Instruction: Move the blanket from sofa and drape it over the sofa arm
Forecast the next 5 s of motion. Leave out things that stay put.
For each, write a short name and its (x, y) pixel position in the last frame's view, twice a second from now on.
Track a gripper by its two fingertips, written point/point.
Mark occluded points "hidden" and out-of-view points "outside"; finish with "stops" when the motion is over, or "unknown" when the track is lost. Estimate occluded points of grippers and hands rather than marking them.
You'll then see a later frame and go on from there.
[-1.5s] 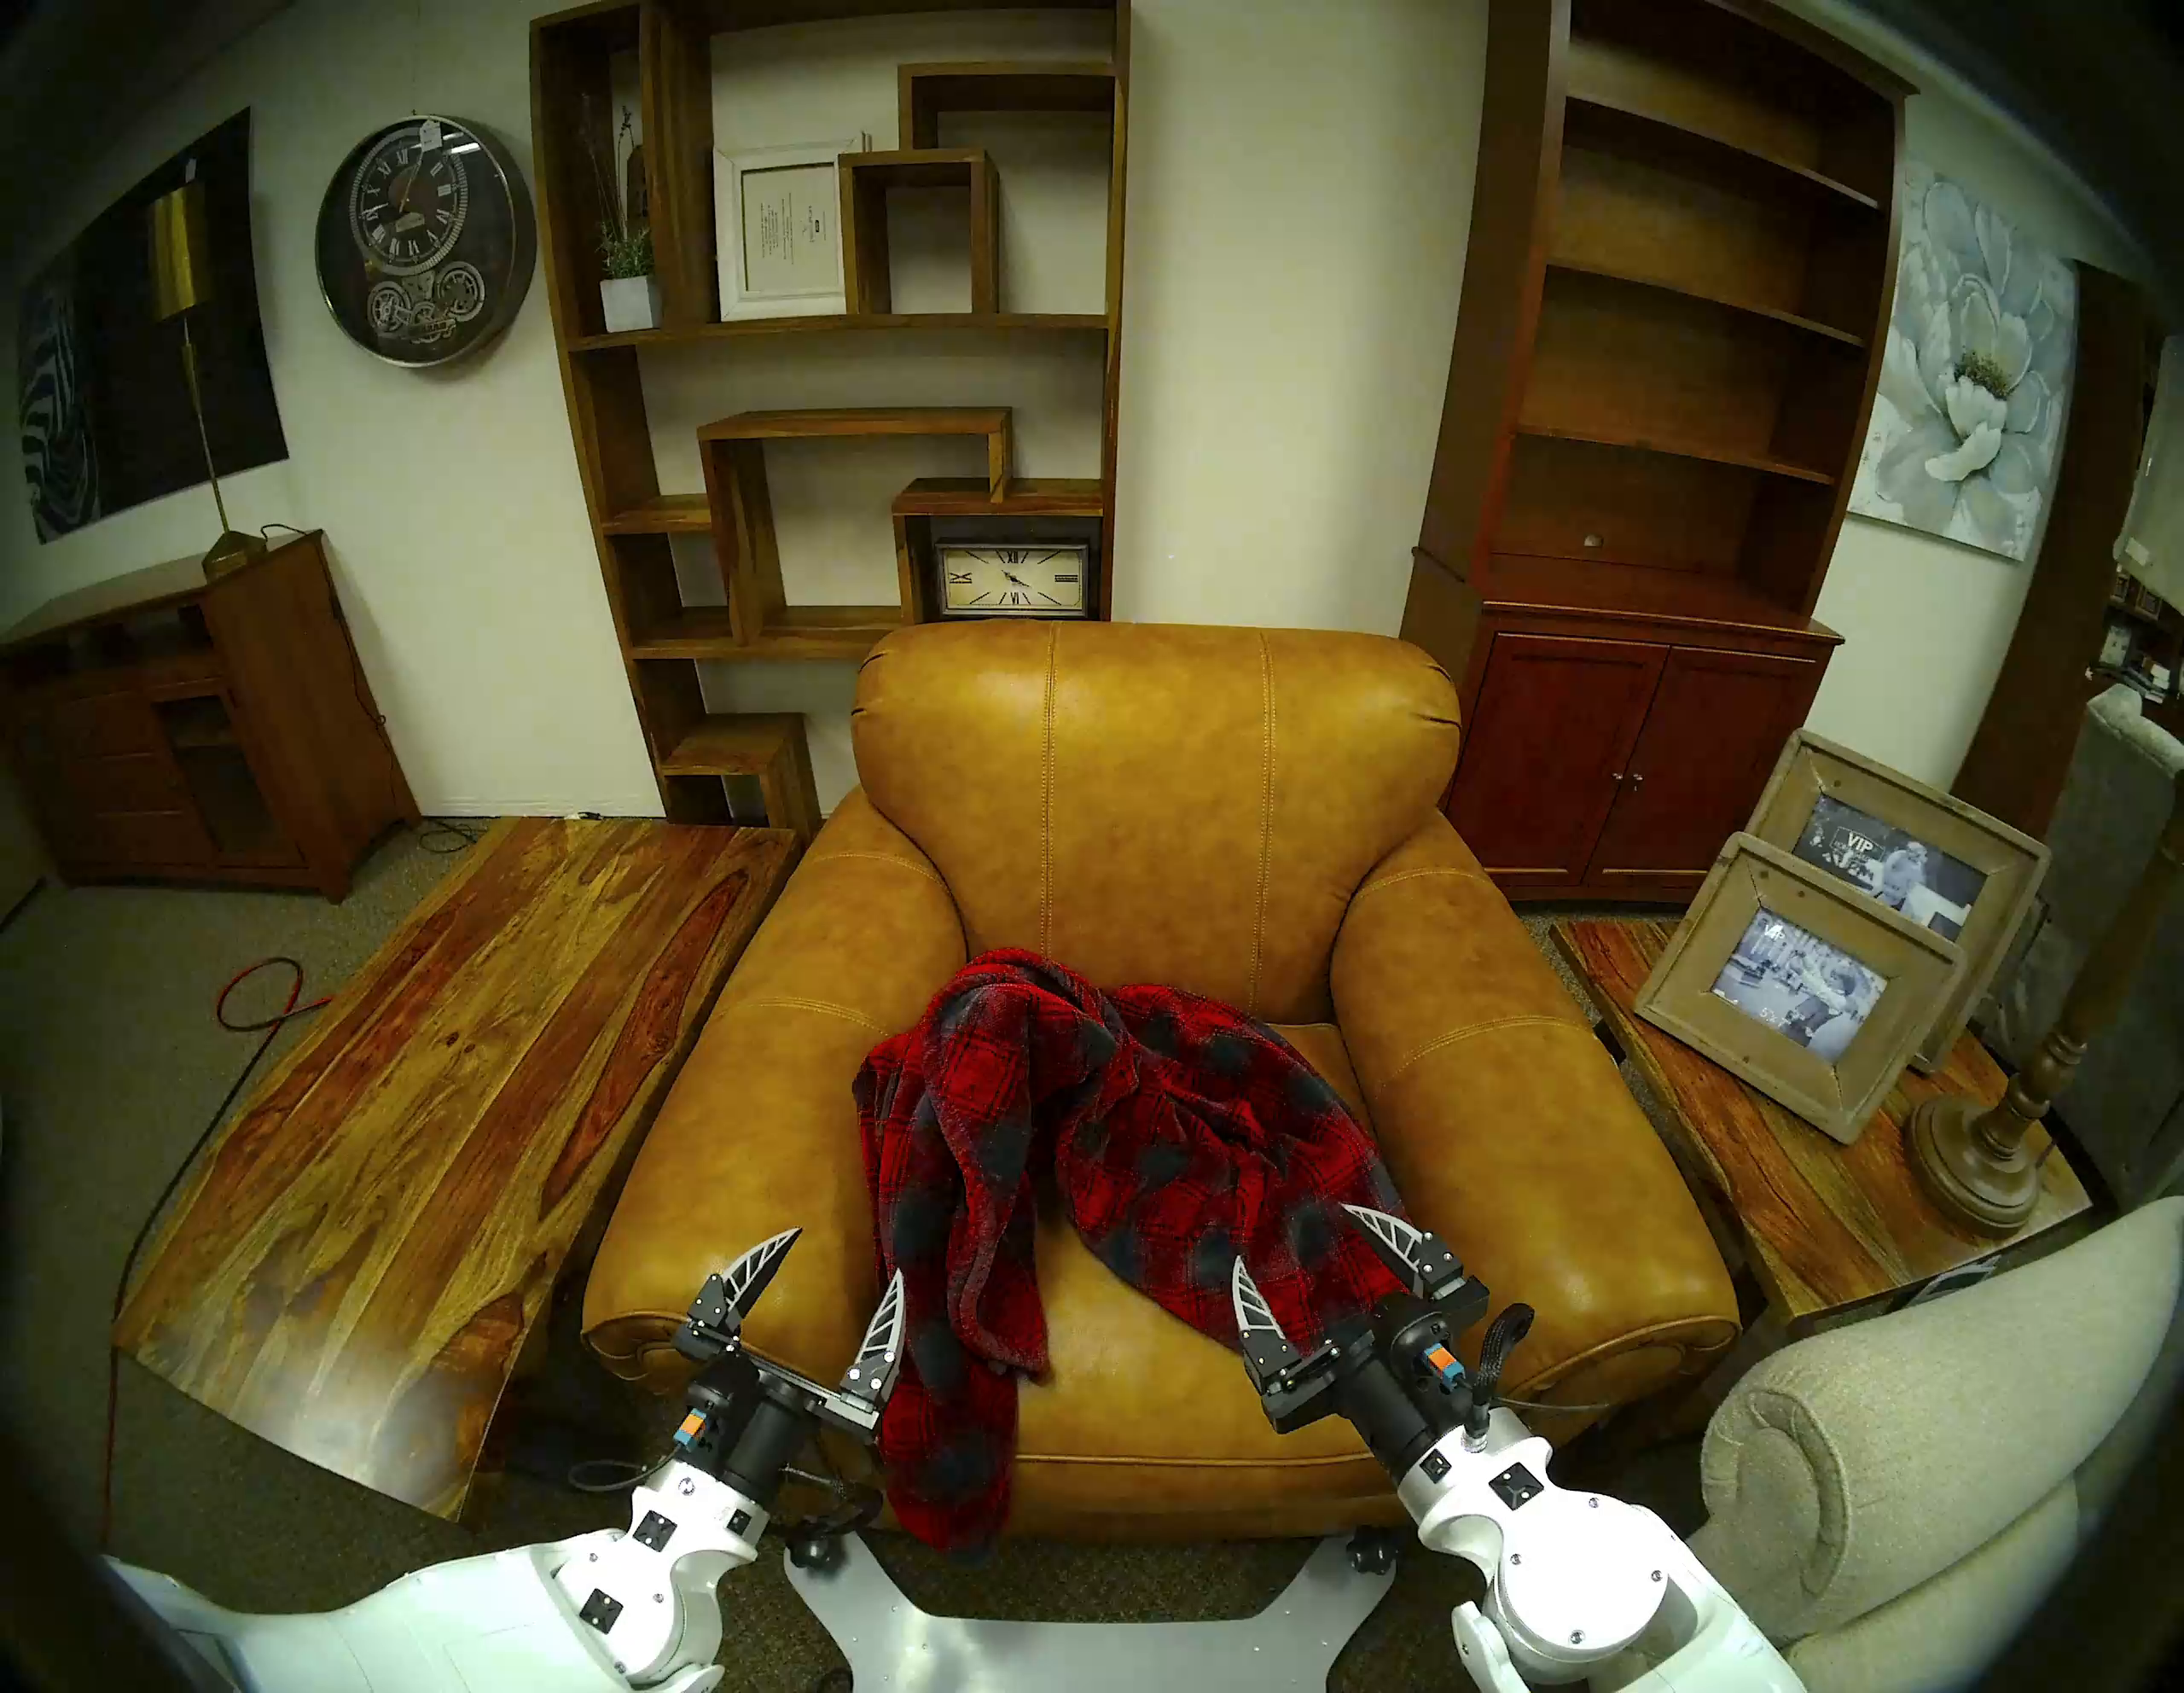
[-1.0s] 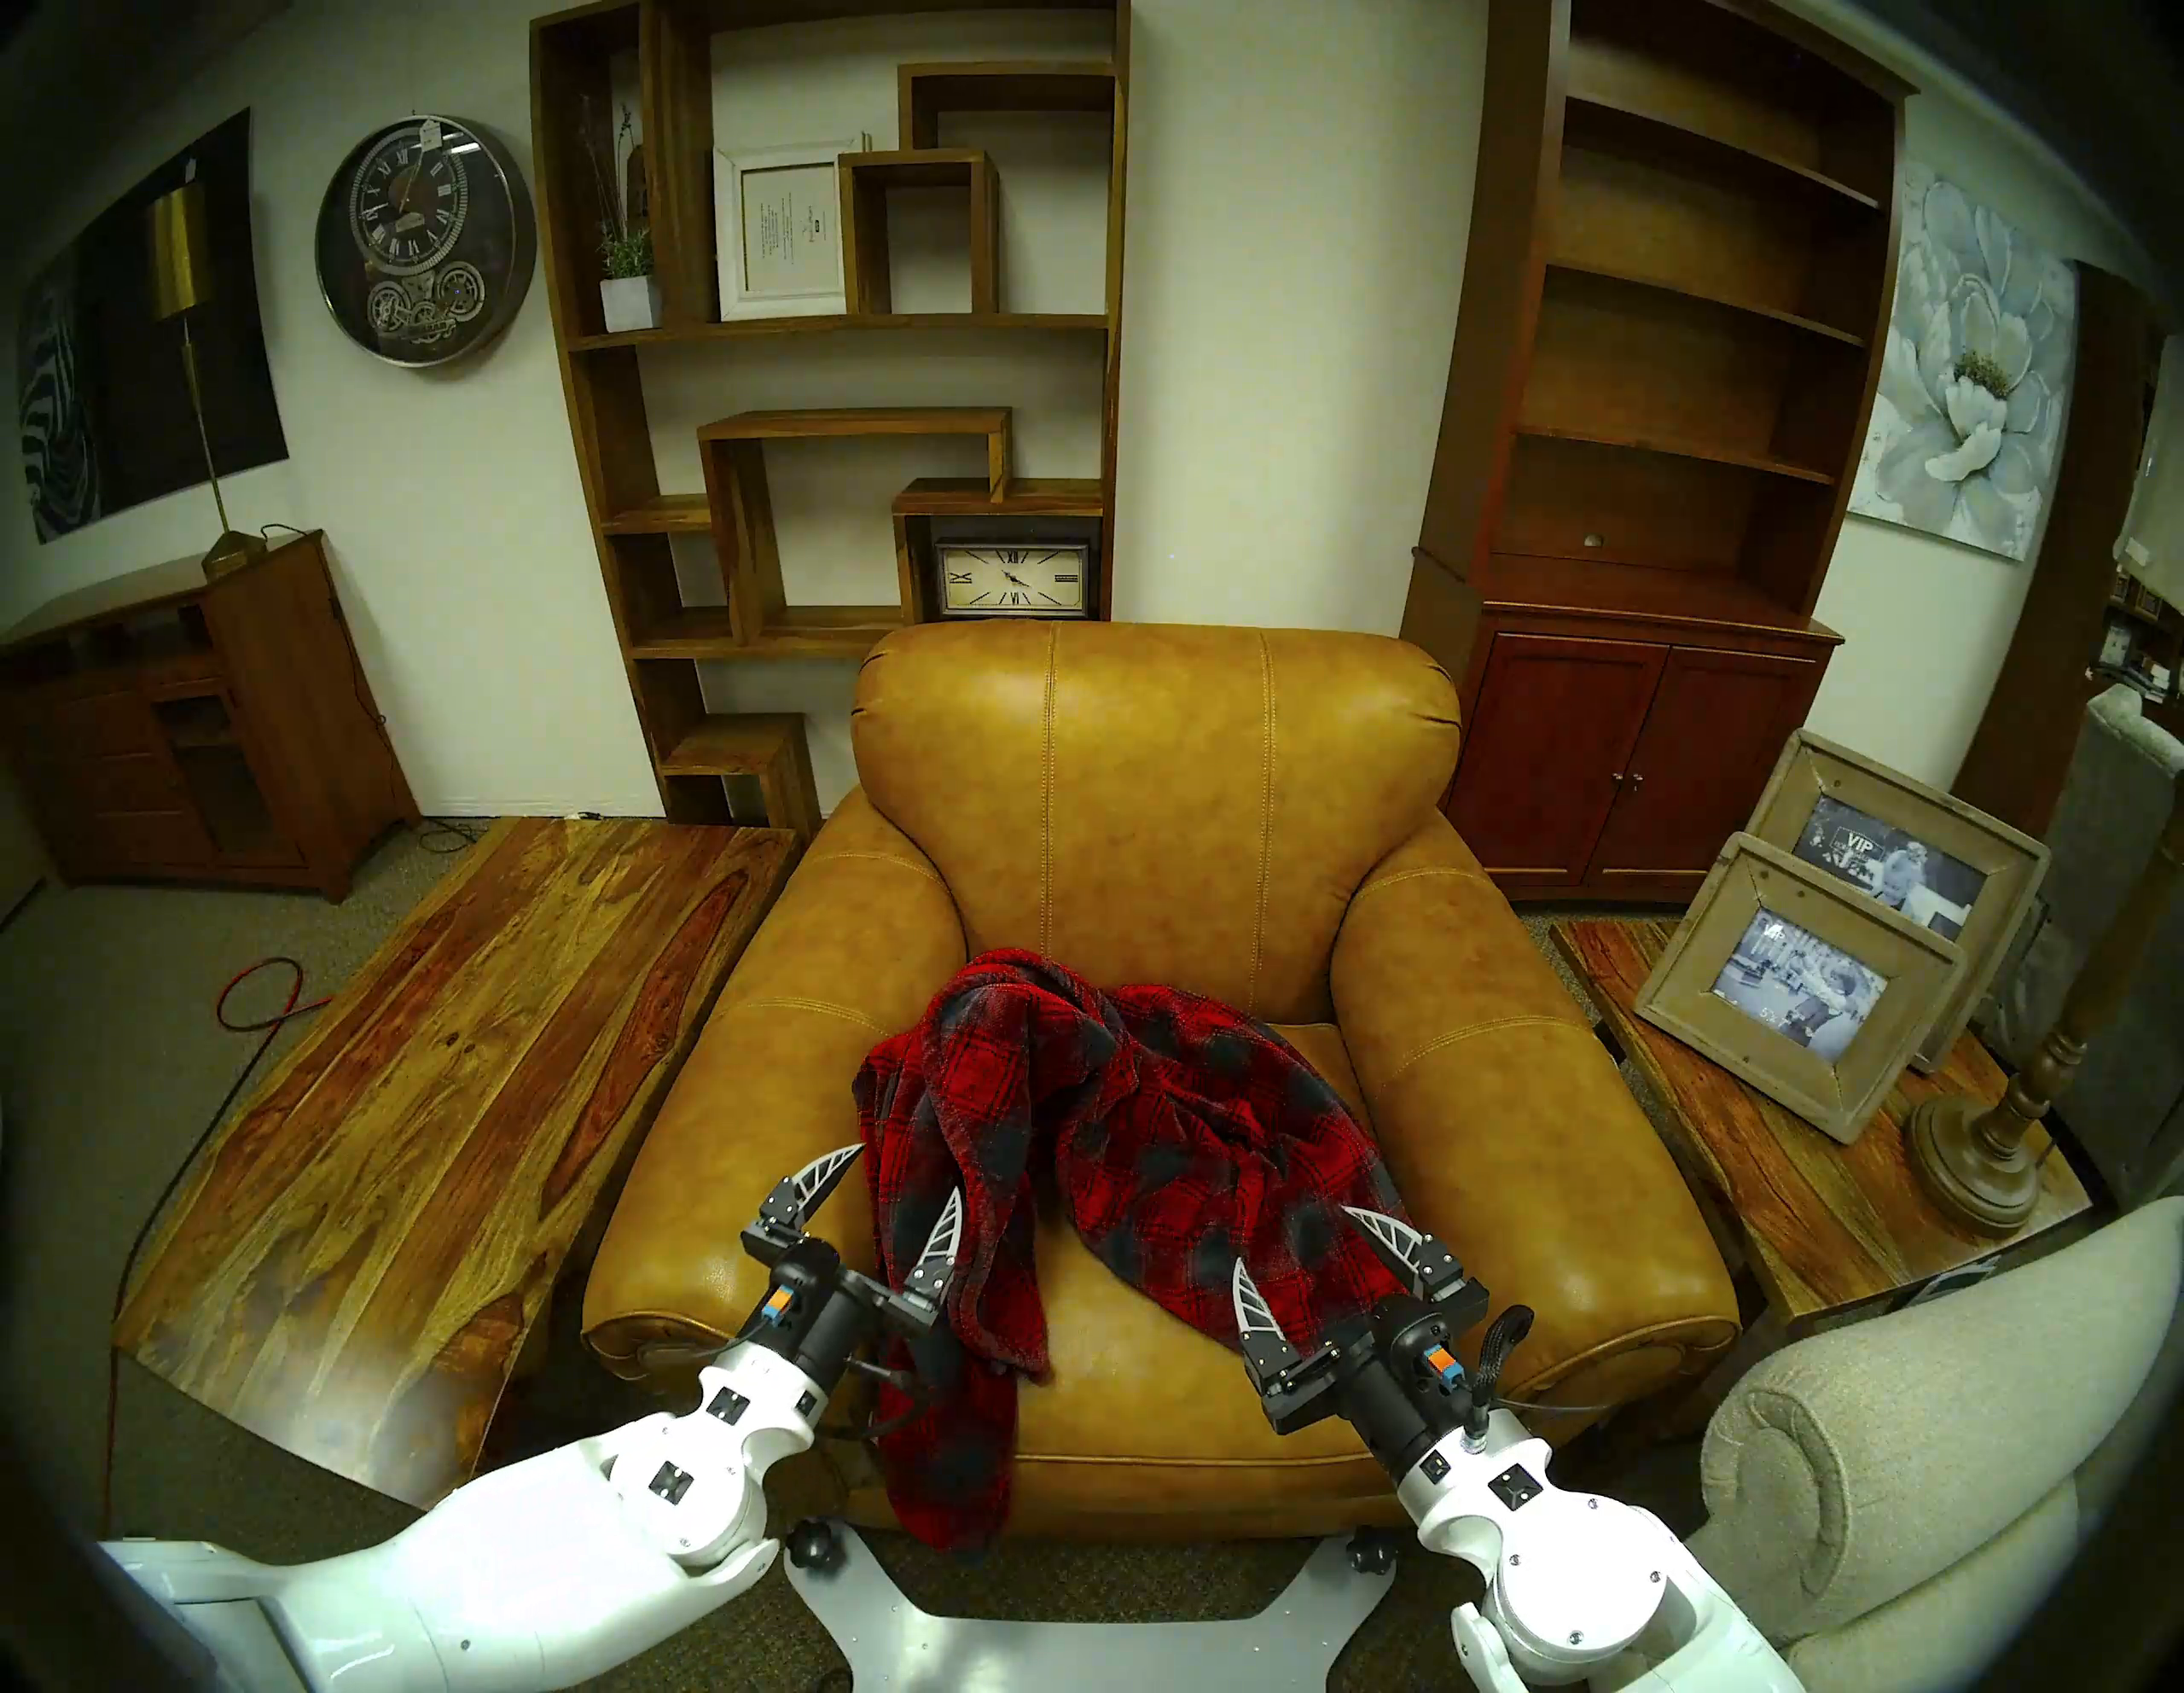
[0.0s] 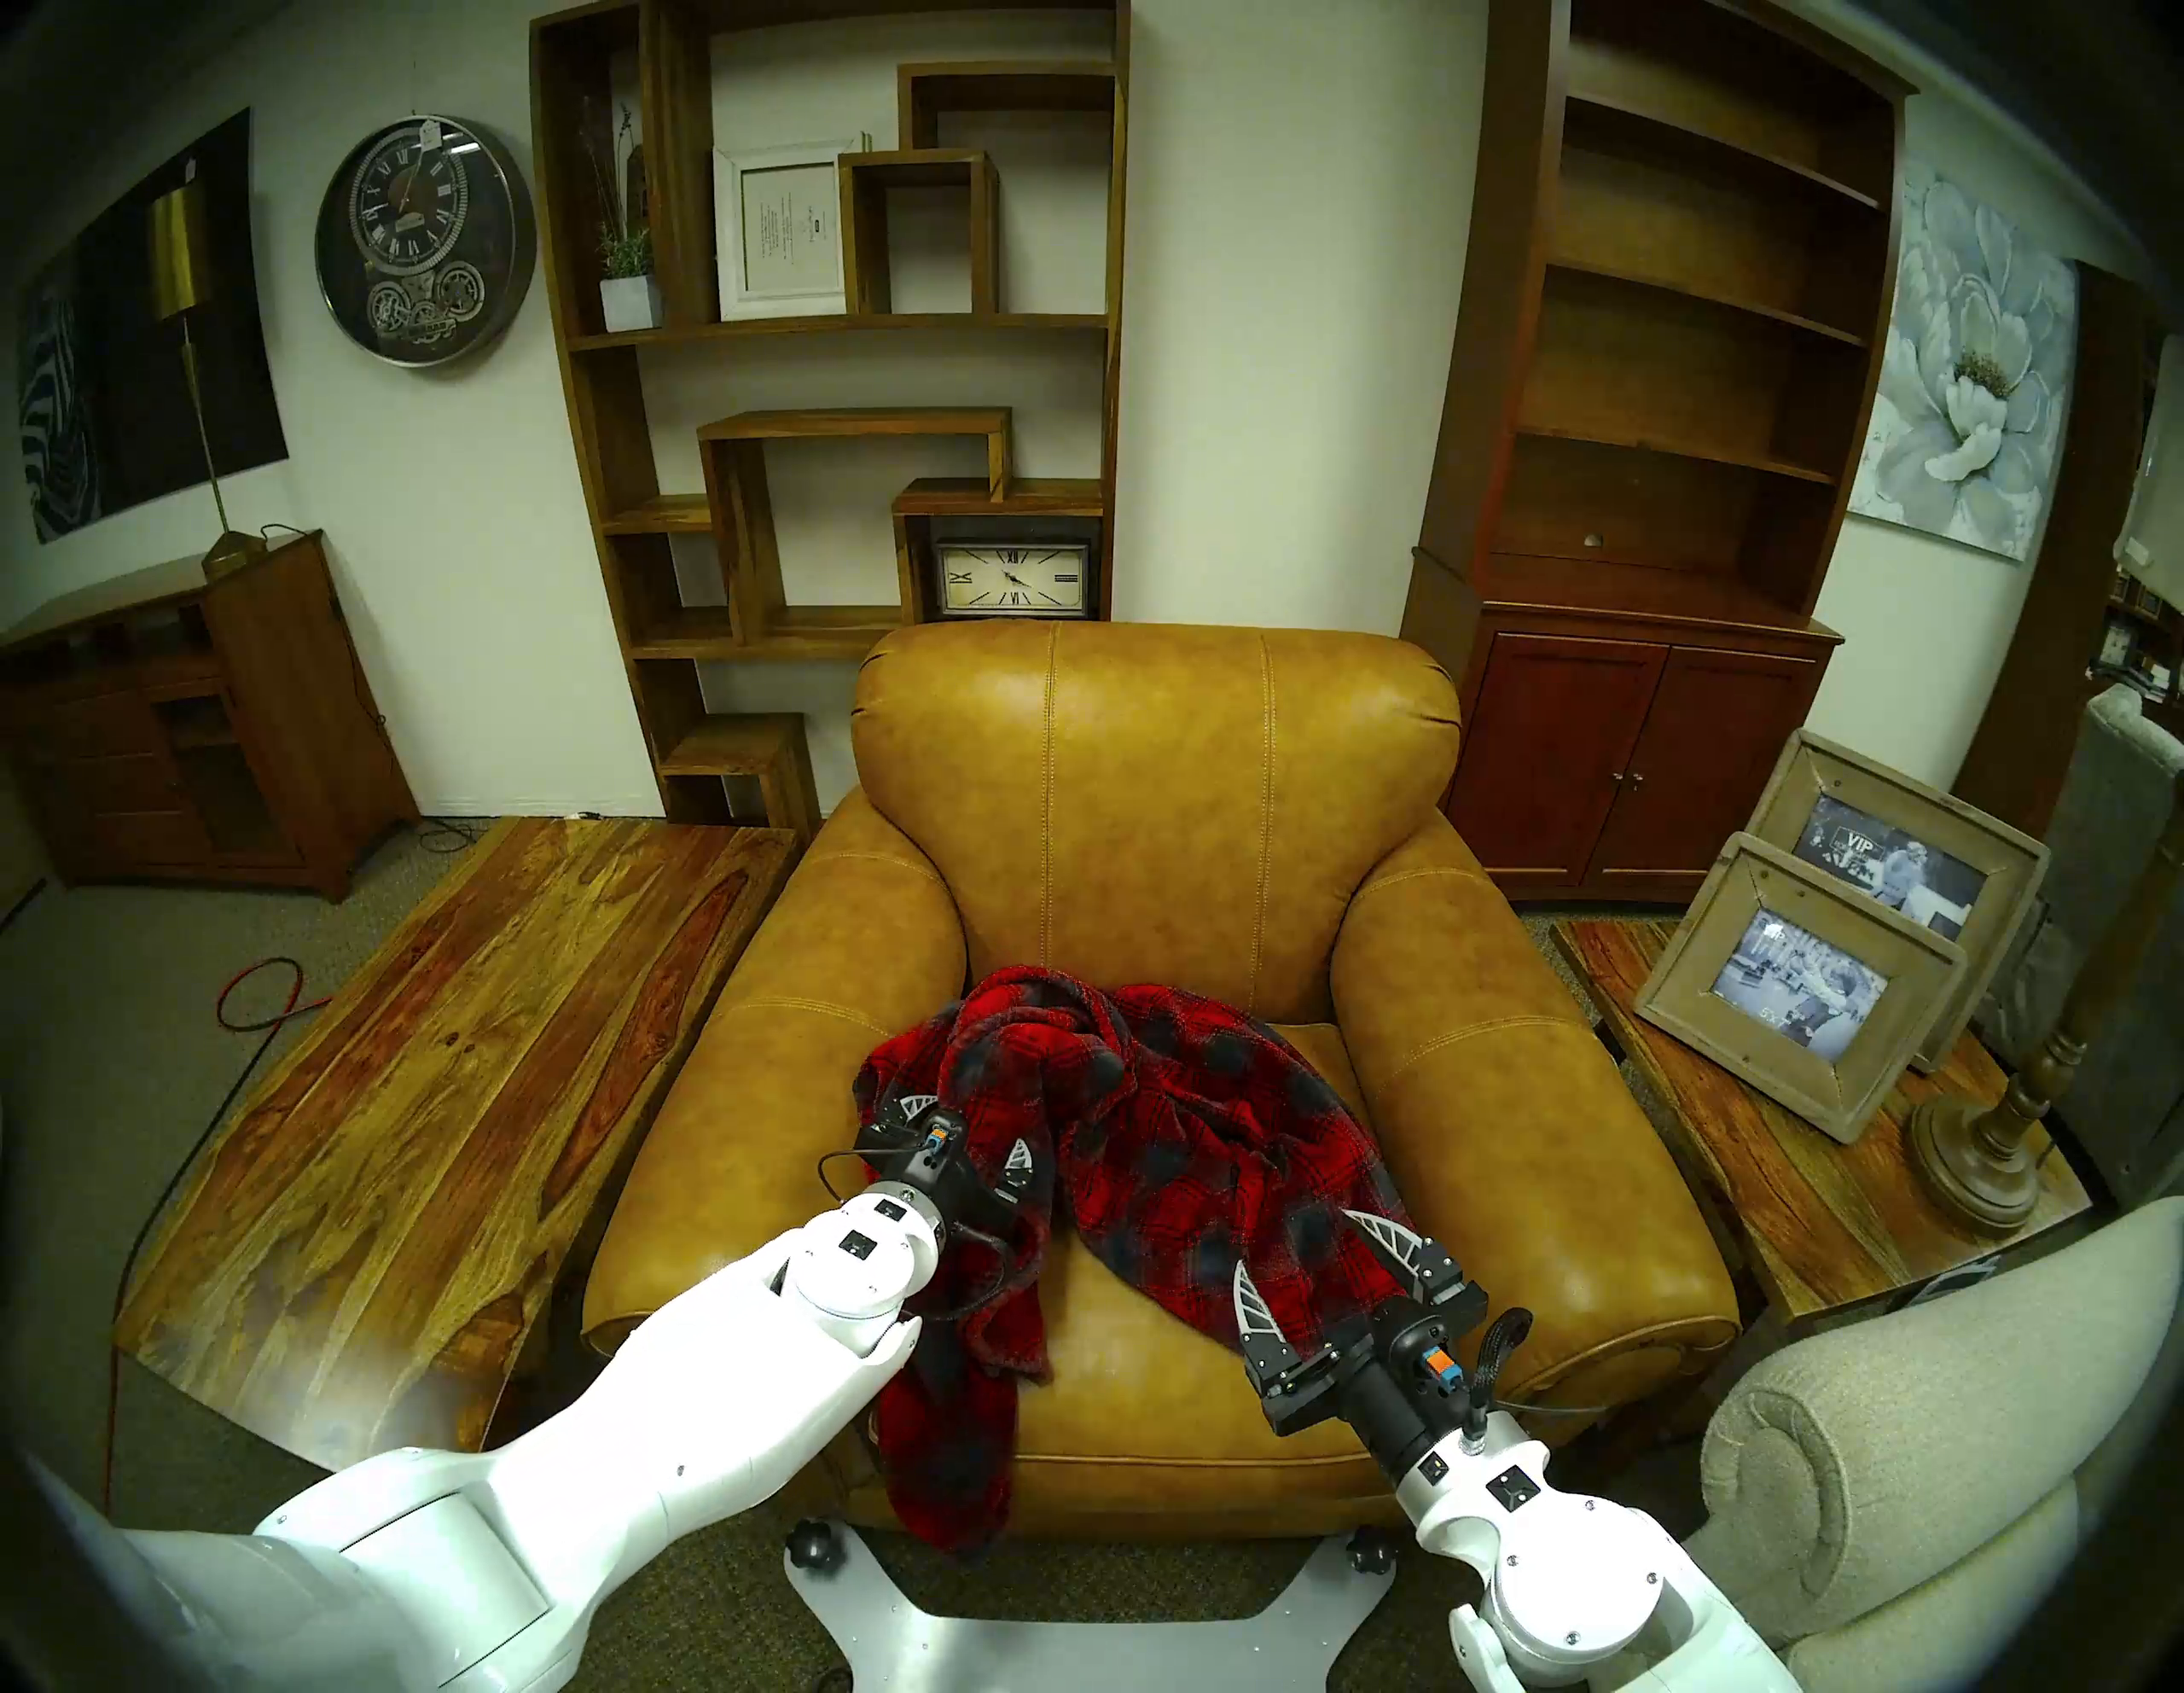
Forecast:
red and black plaid blanket: (1092, 1181) (1071, 1158) (1049, 1135) (990, 1116) (904, 1099) (842, 1105) (821, 1122) stops
robot's left gripper: (942, 1099)/(1017, 1135) (986, 1127)/(997, 1134) (893, 979)/(904, 986) (759, 922)/(770, 928) (591, 972)/(602, 978) (512, 1008)/(522, 1016) (487, 1029)/(495, 1039) (477, 926)/(535, 983) (457, 970)/(513, 1028) (569, 1046)/(612, 1112) (732, 1025)/(775, 1091)

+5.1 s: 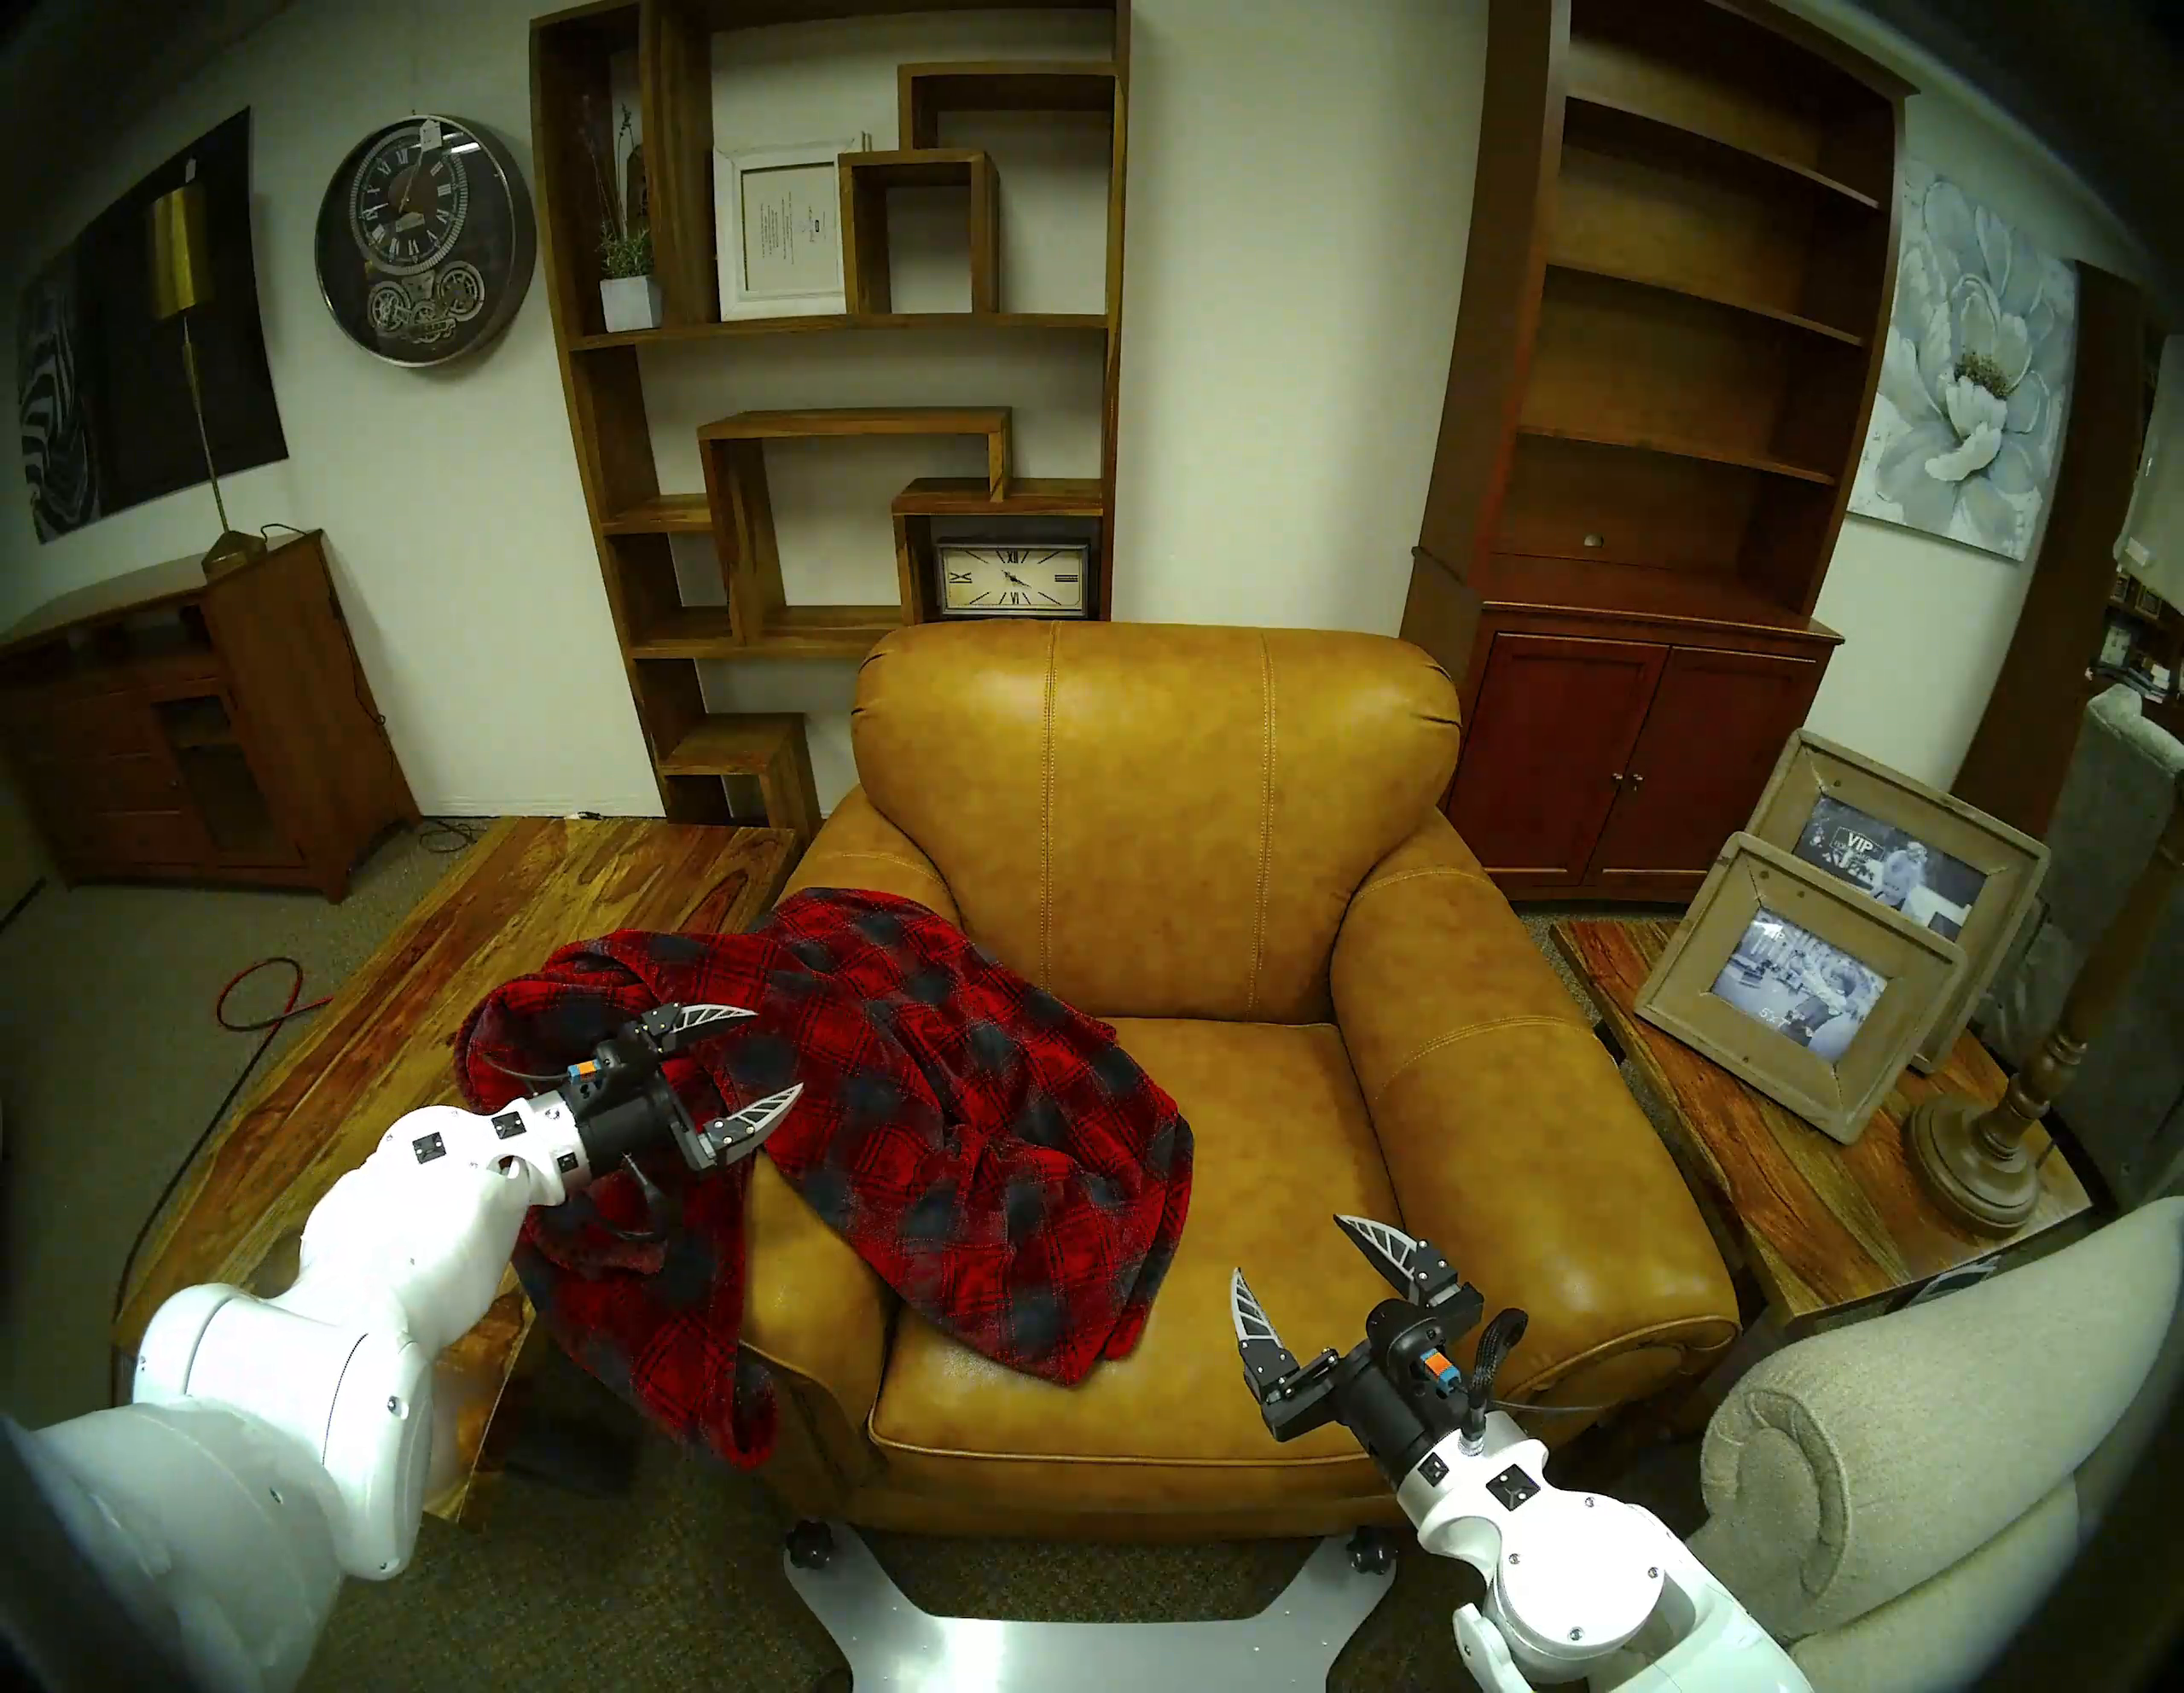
robot's left gripper: (749, 1020)/(794, 1086) (799, 967)/(846, 1038) (829, 971)/(880, 1043) (941, 1019)/(996, 1073) (1017, 1114)/(1075, 1136) (1004, 1170)/(1054, 1166) (968, 1229)/(1007, 1211) (933, 1362)/(966, 1332) (944, 1324)/(970, 1290) (908, 1289)/(928, 1236) (928, 1290)/(943, 1220)

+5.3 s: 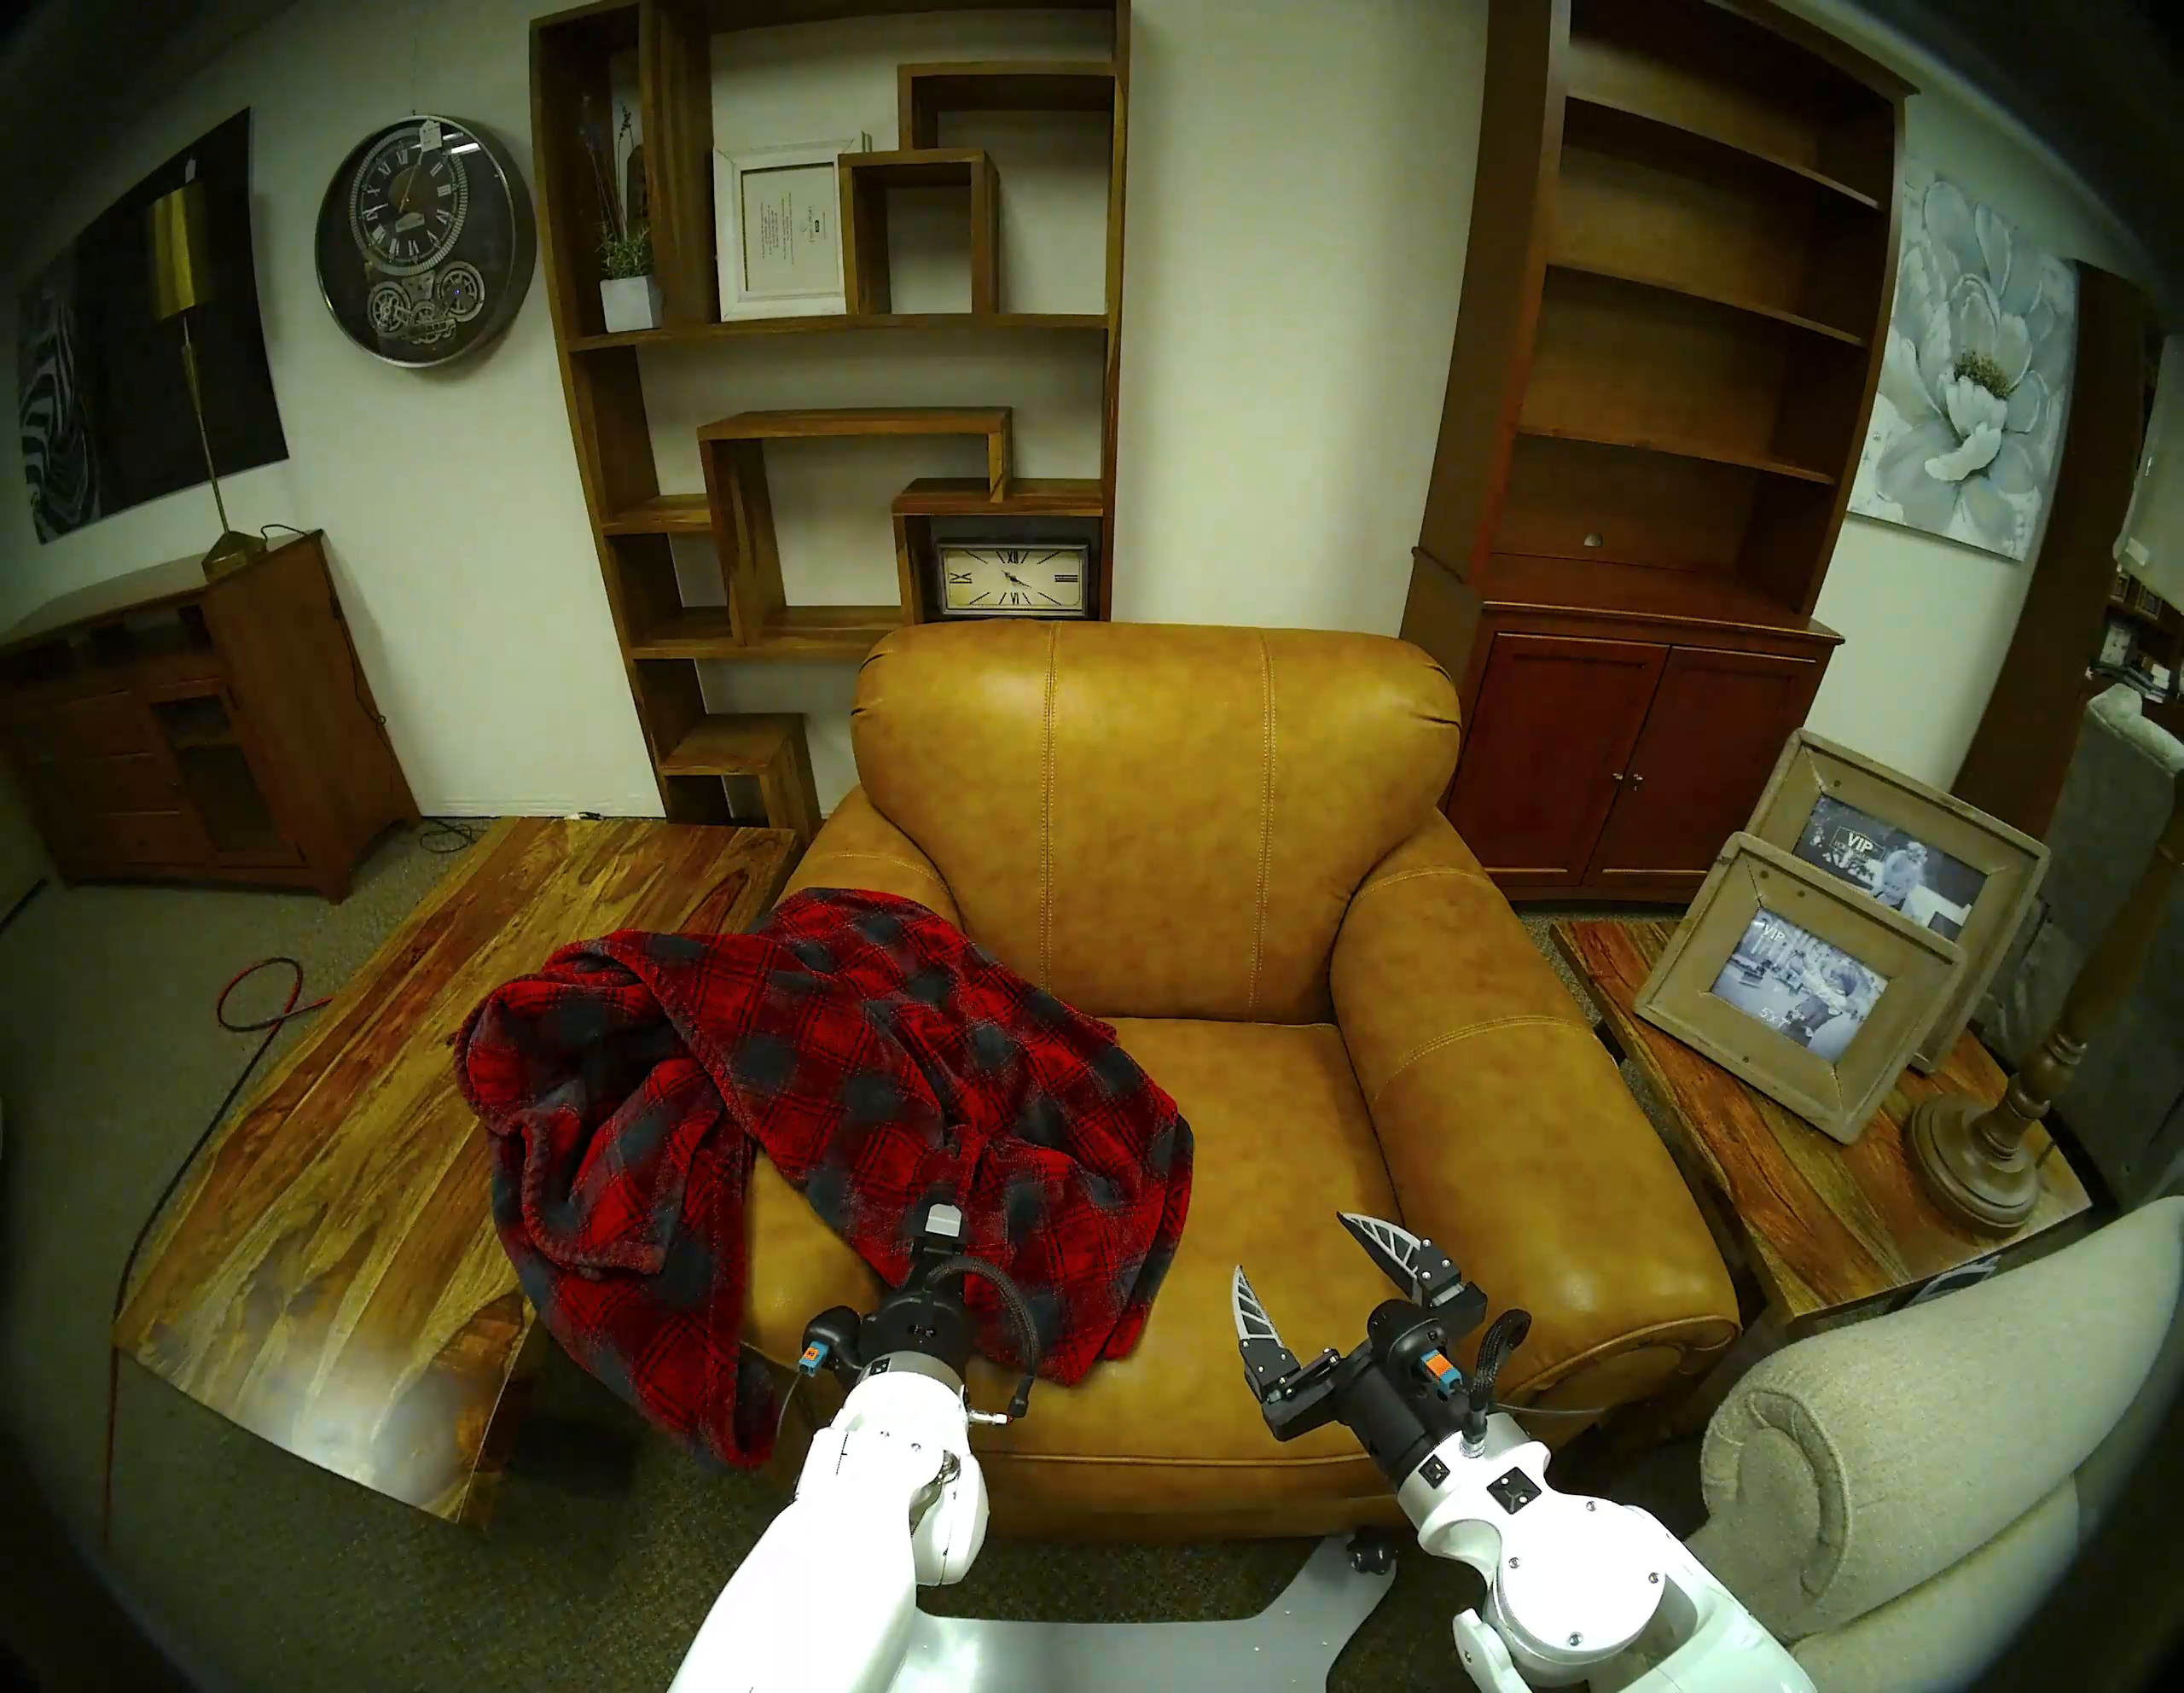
red and black plaid blanket: (816, 1133) (816, 1133) (816, 1130) (792, 1111) (741, 1075) (762, 1075) (790, 1078) (814, 1091) (829, 1099) stops
robot's left gripper: (931, 1284)/(945, 1207) (946, 1321)/(966, 1243) (954, 1279)/(976, 1203) (937, 1155)/(938, 1150) (841, 956)/(842, 951) (912, 1000)/(913, 996) (1023, 1098)/(1024, 1094) (1048, 1200)/(1049, 1195) (1051, 1222)/(1056, 1198) (963, 1175)/(970, 1096) (935, 1241)/(946, 1158)

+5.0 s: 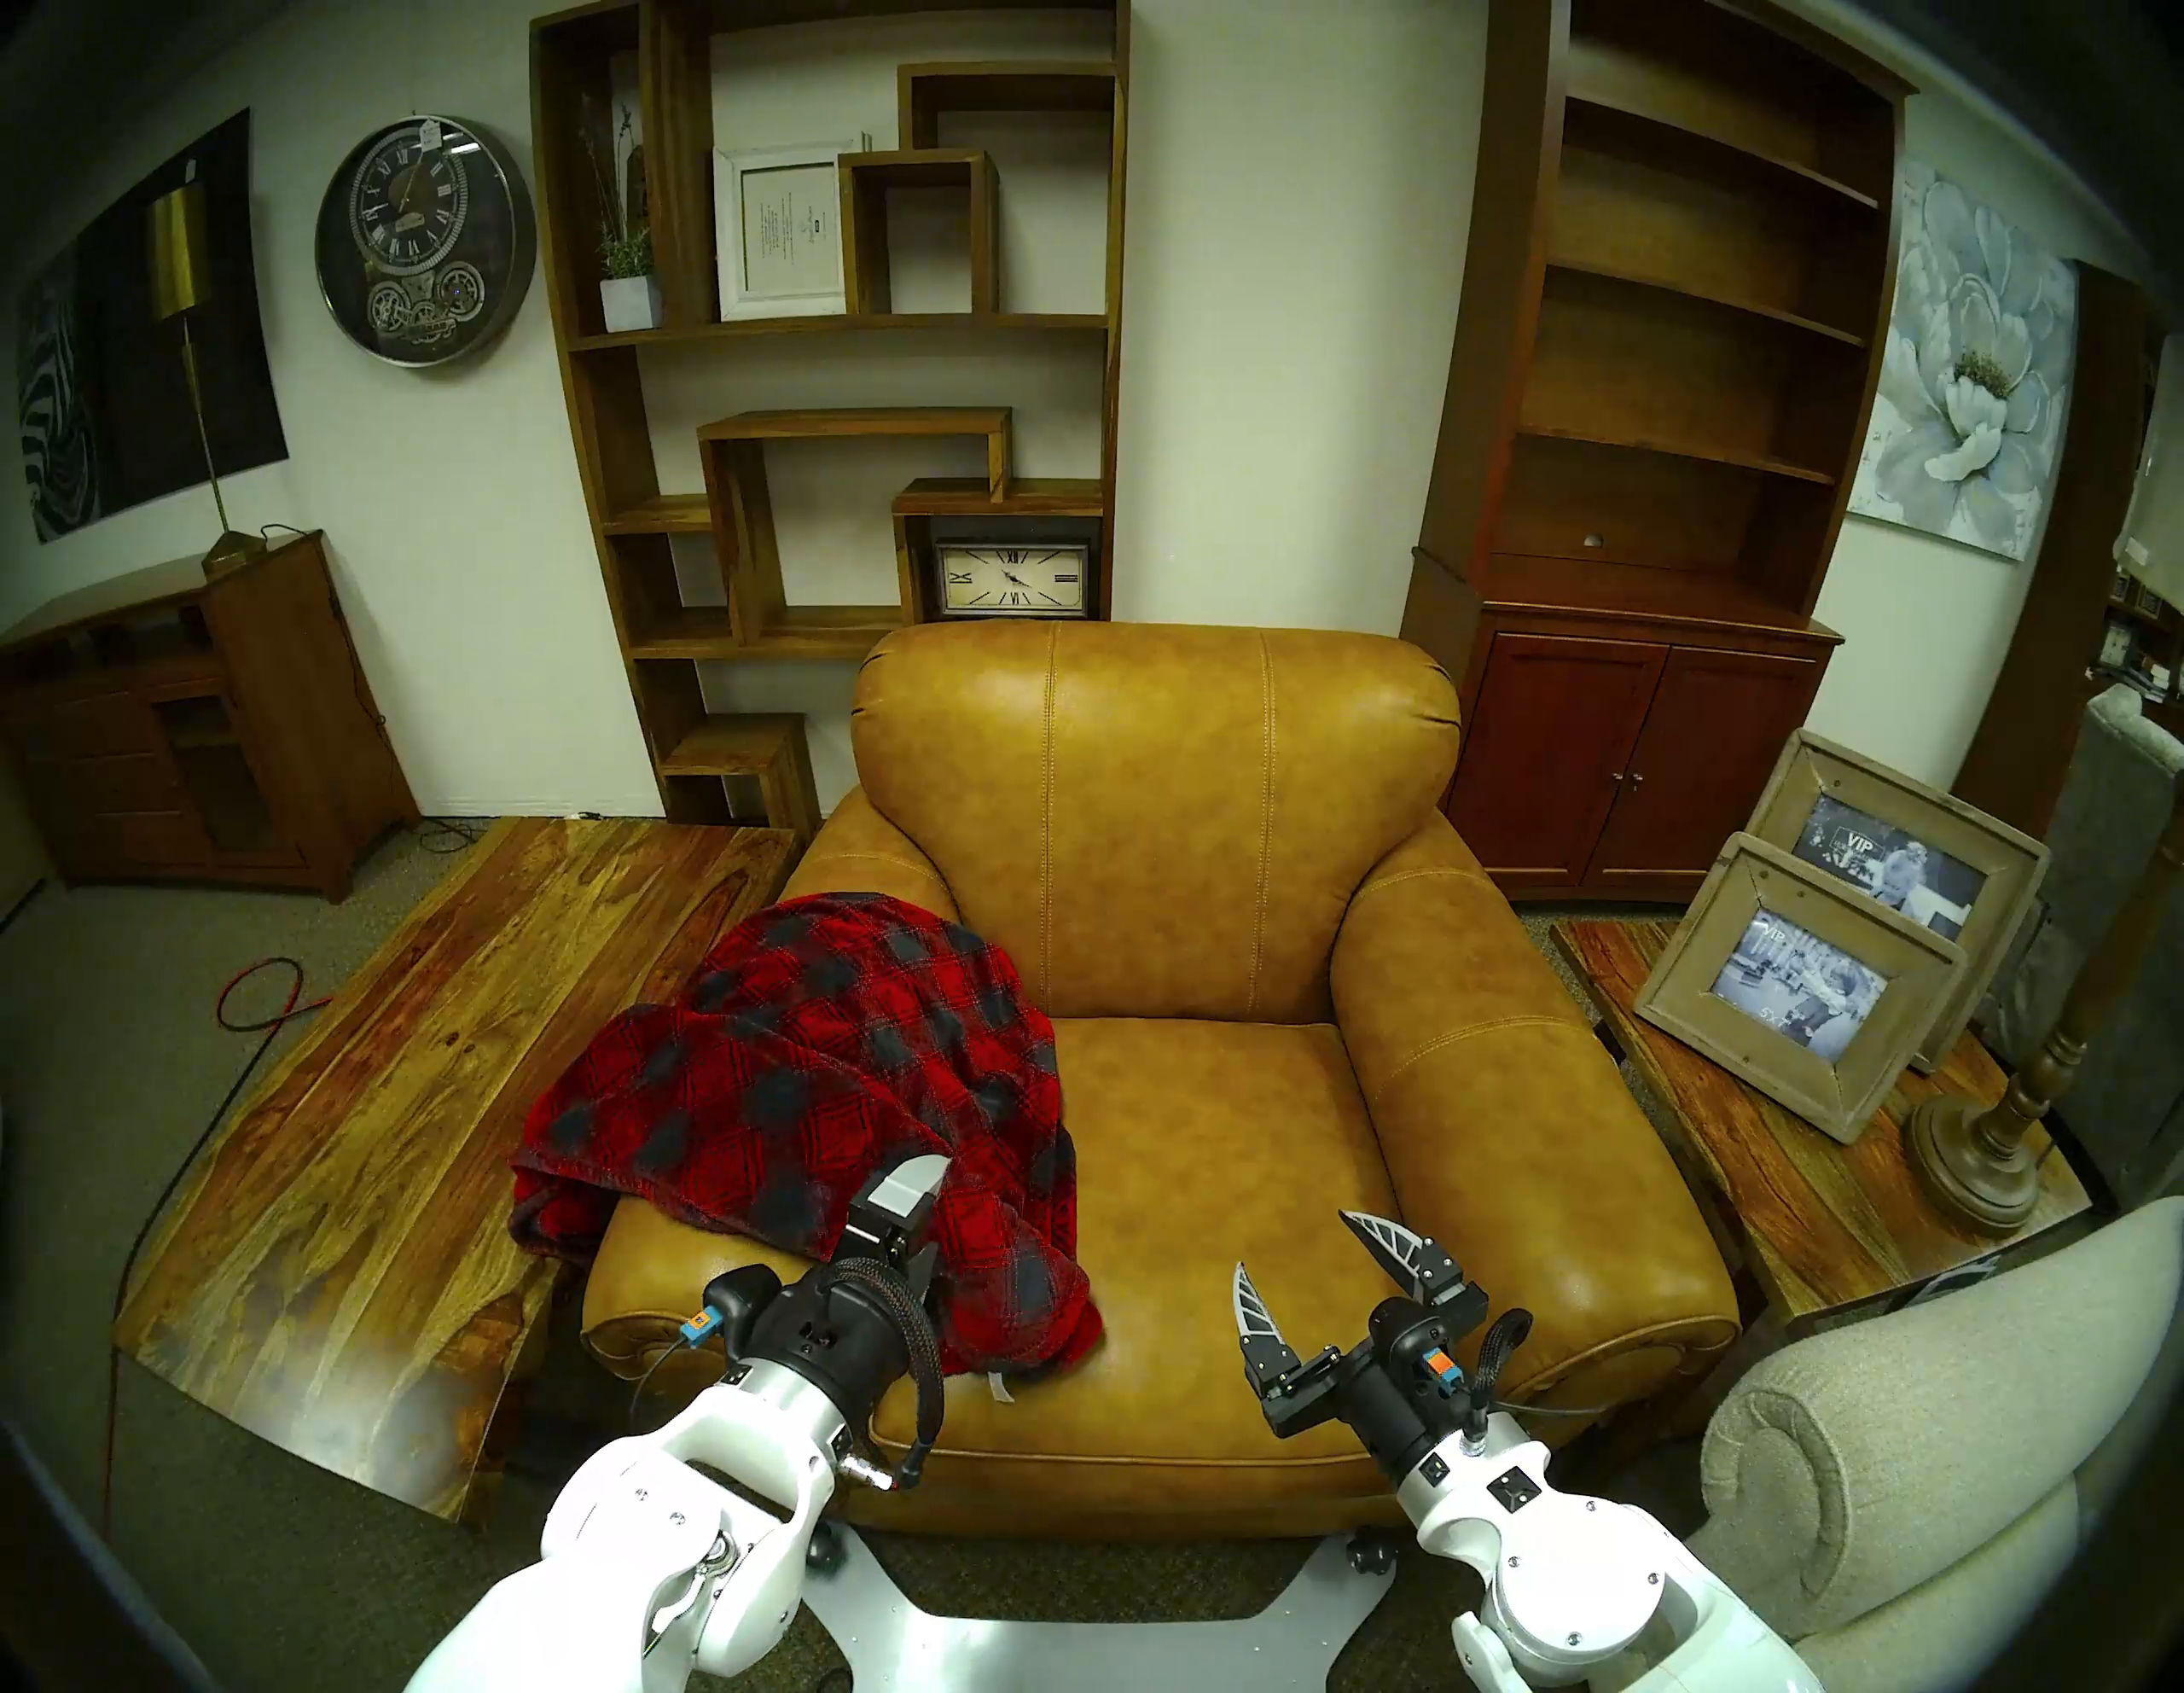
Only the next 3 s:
robot's left gripper: (935, 1241)/(946, 1158) (914, 1303)/(925, 1213) (934, 1423)/(998, 1363) (939, 1399)/(1029, 1382) (914, 1360)/(998, 1336) (893, 1352)/(978, 1328) (890, 1356)/(975, 1331)

